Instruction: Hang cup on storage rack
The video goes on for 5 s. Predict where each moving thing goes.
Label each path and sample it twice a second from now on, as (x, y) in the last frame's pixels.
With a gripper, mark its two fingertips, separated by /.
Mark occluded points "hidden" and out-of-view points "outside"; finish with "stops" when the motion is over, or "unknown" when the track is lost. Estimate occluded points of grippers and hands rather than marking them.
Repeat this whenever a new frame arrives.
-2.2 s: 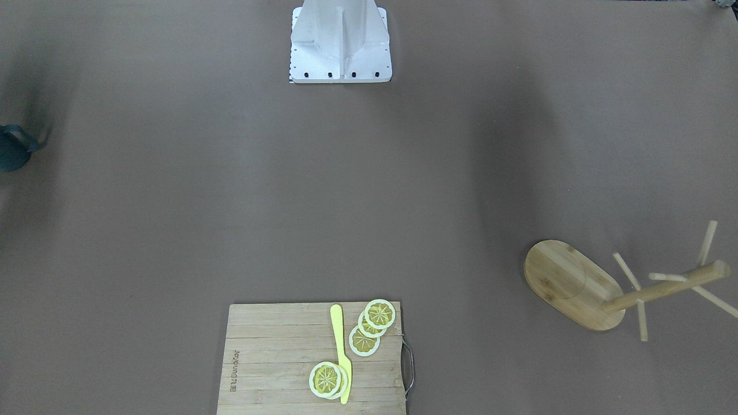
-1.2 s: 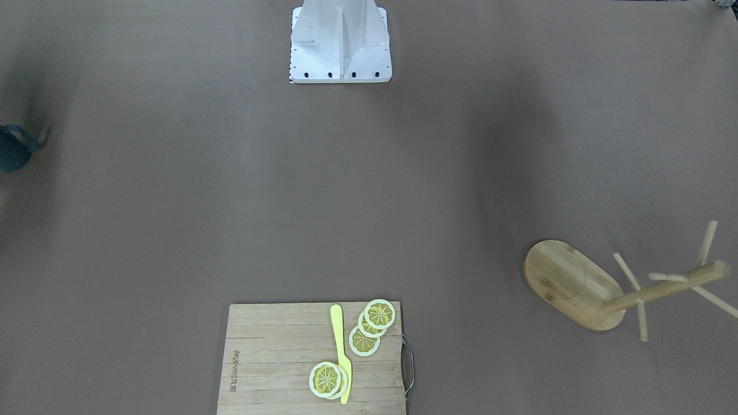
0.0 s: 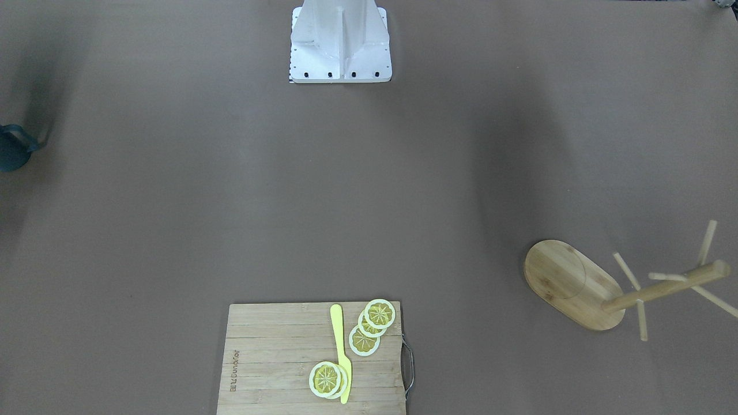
dark teal cup: (6, 146) (6, 146) (6, 146) (5, 145) (7, 153) (14, 176) (22, 199) (80, 200) (159, 192) (236, 186) (302, 183)
robot's right gripper: outside outside outside outside outside outside outside (40, 190)/(39, 189) (139, 179)/(137, 178) (226, 168)/(225, 167) (296, 165)/(295, 164)

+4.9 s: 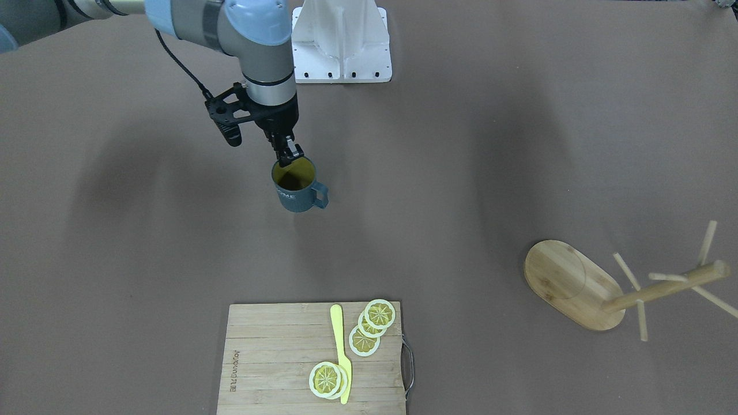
dark teal cup: (297, 184) (329, 178) (344, 179) stops
robot's left gripper: outside outside outside outside outside outside outside/(733, 136) (702, 169)/(658, 141) (624, 178)/(588, 148) (575, 198)/(541, 167) (491, 209)/(458, 180)
robot's right gripper: (287, 166)/(286, 165) (320, 159)/(319, 158) (333, 162)/(332, 161) (337, 167)/(331, 160) (334, 174)/(310, 153) (278, 172)/(244, 150) (171, 197)/(129, 178) (39, 197)/outside outside outside outside

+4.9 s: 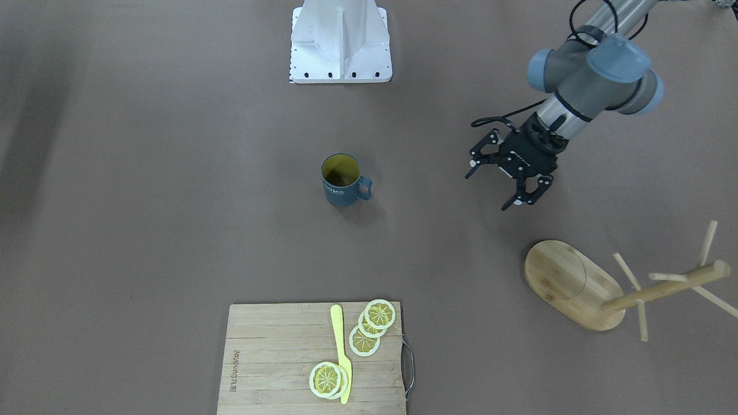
robot's left gripper: (503, 207)/(469, 178) (440, 211)/(408, 185) (407, 197)/(380, 173) (391, 200)/(367, 179) (381, 200)/(363, 185) (377, 201)/(362, 189) (376, 203)/(362, 192) (373, 203)/(361, 192) (370, 201)/(365, 197) (365, 196)/(364, 195) (361, 192)/(360, 191)

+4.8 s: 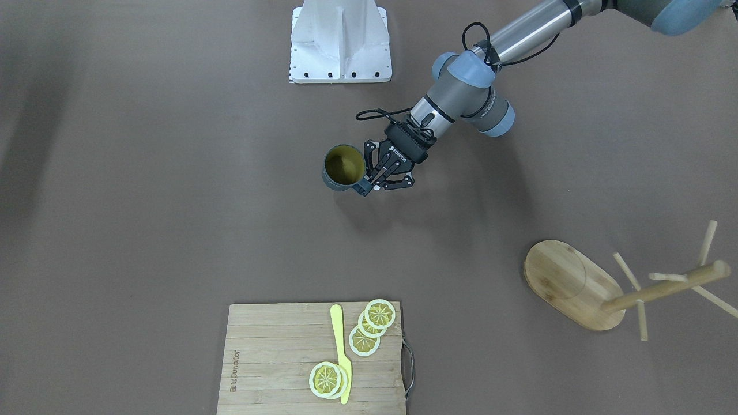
dark teal cup: (345, 168) (340, 167) (345, 169) (369, 177) (427, 206) (499, 242) (563, 261) (605, 270) (617, 268) (629, 269) (641, 271)
robot's left gripper: (362, 193)/(361, 192) (358, 190)/(356, 189) (350, 180)/(349, 178) (361, 176)/(361, 176) (396, 201)/(396, 201) (460, 233)/(462, 234) (527, 257)/(529, 257) (555, 259)/(557, 260) (568, 256)/(571, 257) (584, 258)/(587, 259) (598, 260)/(601, 261)

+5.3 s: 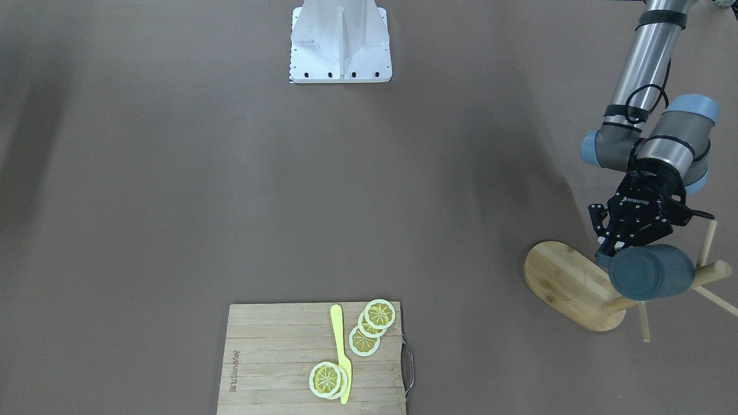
dark teal cup: (649, 272) (649, 280) (649, 289) stops
robot's left gripper: (600, 261)/(602, 262) (600, 261)/(603, 262) (584, 253)/(619, 263) (579, 238)/(629, 250) (581, 212)/(634, 220) (580, 178)/(630, 172) (566, 163)/(594, 135) (571, 167)/(568, 125) (594, 176)/(568, 135) (639, 188)/(595, 155) (712, 193)/(654, 172)

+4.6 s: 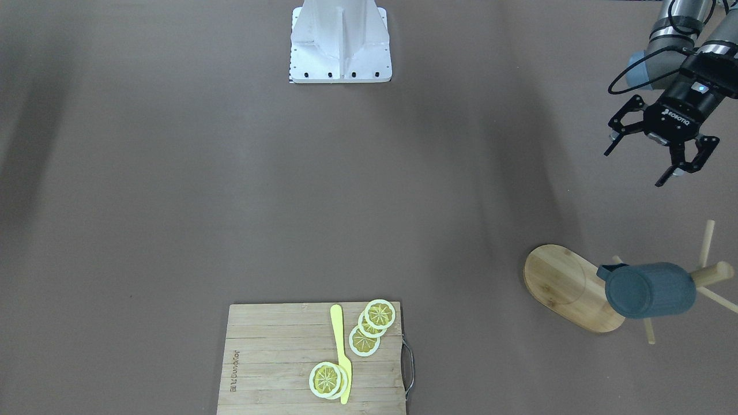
robot's left gripper: (655, 186)/(607, 157) (734, 198)/(673, 179) outside/(708, 190) outside/(723, 180) outside/(727, 160) outside outside stops

